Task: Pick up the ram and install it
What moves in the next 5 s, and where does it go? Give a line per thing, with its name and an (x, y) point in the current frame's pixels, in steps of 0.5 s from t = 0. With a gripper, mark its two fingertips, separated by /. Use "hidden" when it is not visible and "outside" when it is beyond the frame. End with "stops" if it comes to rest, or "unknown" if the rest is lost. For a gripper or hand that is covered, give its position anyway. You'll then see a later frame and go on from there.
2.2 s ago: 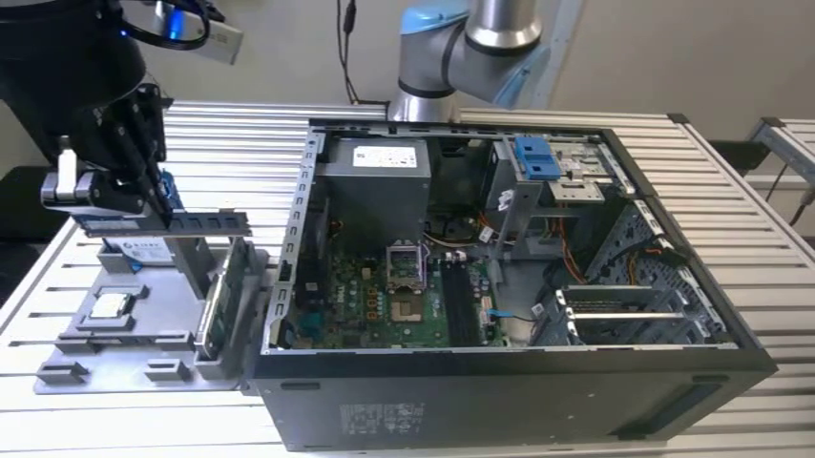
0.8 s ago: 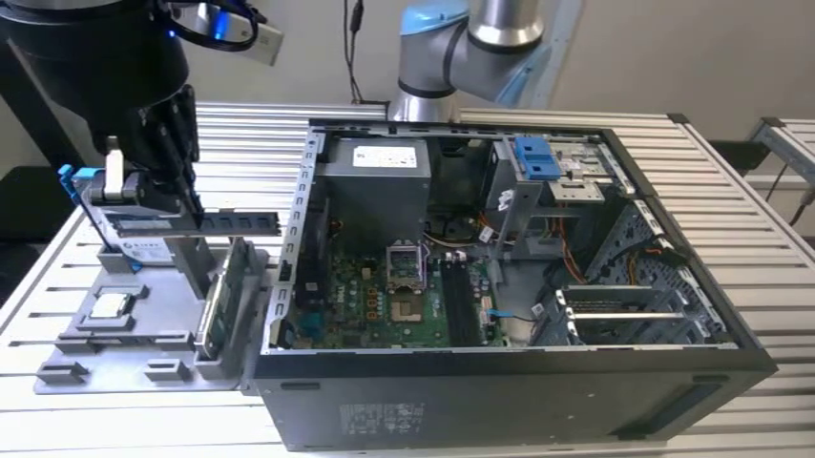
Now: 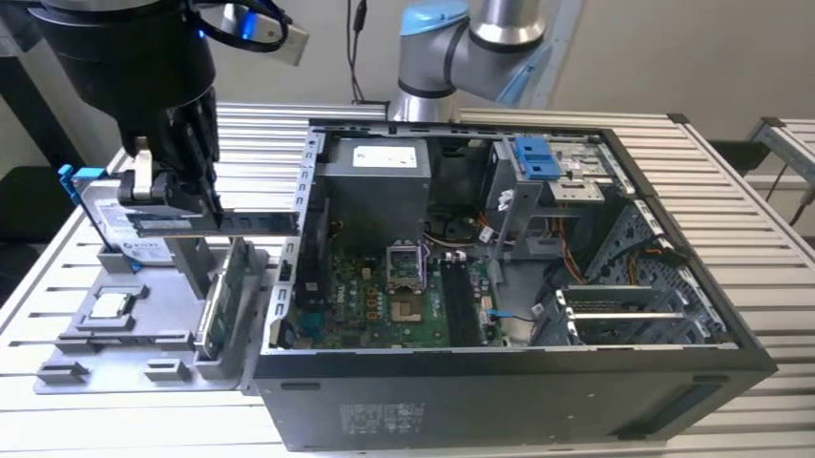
RAM stick: (214, 224) (224, 224) (236, 224) (247, 224) (258, 224) (270, 224) (279, 224) (289, 224) (298, 224) (307, 224) (316, 224)
gripper: (211, 227)/(210, 231) (223, 227)/(222, 231) (234, 227)/(233, 230) (245, 226)/(245, 230) (257, 226)/(256, 230) (267, 226)/(266, 230) (275, 226)/(275, 230) (284, 226)/(283, 230) (293, 226)/(293, 230) (303, 226)/(303, 230) (312, 226)/(312, 230)

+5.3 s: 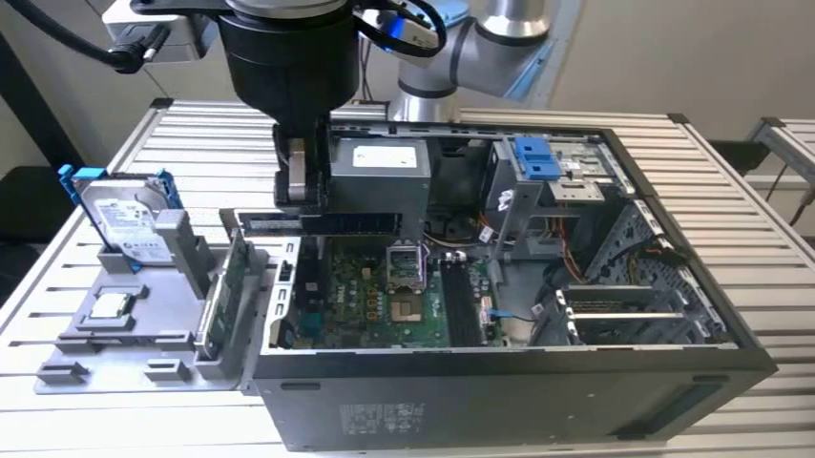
RAM stick: (321, 224) (330, 224) (338, 224) (347, 224) (356, 224) (365, 224) (375, 224) (383, 224) (391, 224) (399, 224) (408, 224)
gripper: (317, 226)/(317, 229) (326, 226)/(326, 229) (336, 226)/(336, 229) (346, 225)/(346, 229) (355, 225)/(355, 229) (364, 225)/(364, 229) (372, 225)/(372, 229) (381, 225)/(381, 229) (388, 225)/(389, 229) (396, 225)/(396, 229) (402, 225)/(402, 229)

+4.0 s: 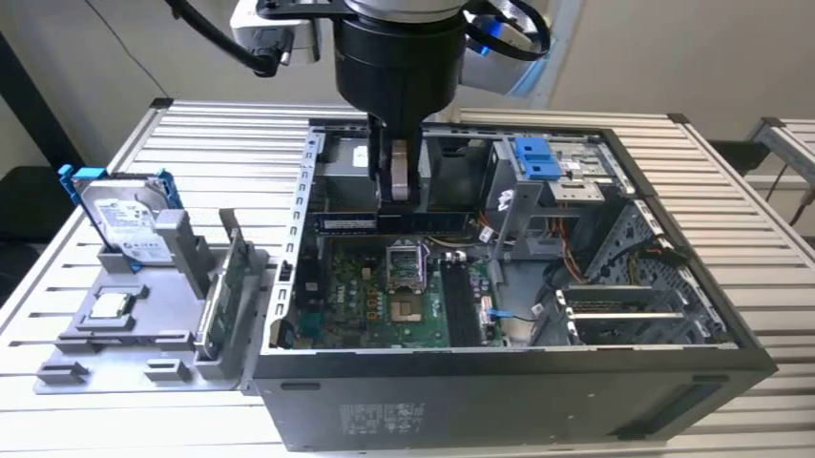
RAM stick: (391, 224) (399, 224) (408, 224) (416, 224) (425, 224) (435, 224) (446, 224) (455, 224) (463, 224) (471, 224) (474, 224)
gripper: (388, 225)/(389, 229) (396, 225)/(396, 229) (402, 225)/(402, 229) (411, 225)/(411, 228) (422, 225)/(423, 228) (433, 224)/(434, 228) (442, 224)/(443, 228) (452, 224)/(453, 228) (460, 224)/(461, 228) (466, 224)/(467, 228) (469, 224)/(470, 228)

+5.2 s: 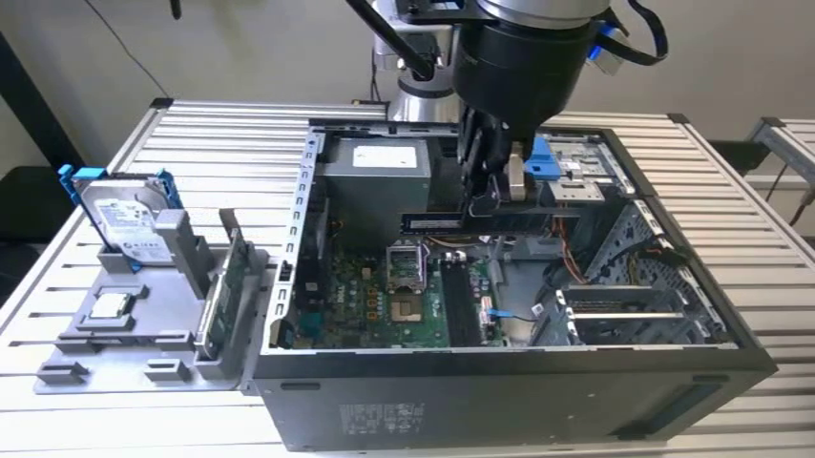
RAM stick: (475, 224) (476, 223) (476, 221) (475, 216) (474, 211) (472, 206) (472, 199) (472, 193) (475, 193) stops
gripper: (470, 224)/(471, 228) (471, 224)/(472, 228) (472, 224)/(473, 228) (472, 223)/(473, 226) (470, 216)/(471, 220) (468, 206)/(469, 210) (467, 199)/(468, 202) (468, 194)/(469, 197) (470, 192)/(471, 195) stops

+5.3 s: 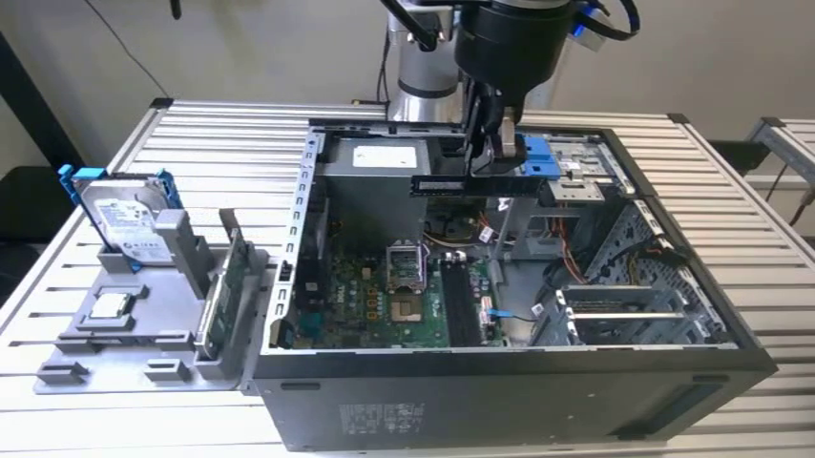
RAM stick: (478, 186) (478, 186) (481, 184) (485, 181) (483, 169) (485, 164) (488, 160) stops
gripper: (472, 186)/(473, 189) (472, 186)/(473, 189) (477, 185)/(478, 188) (480, 181)/(480, 184) (477, 169)/(477, 172) (475, 160)/(476, 163) (484, 160)/(485, 163) stops

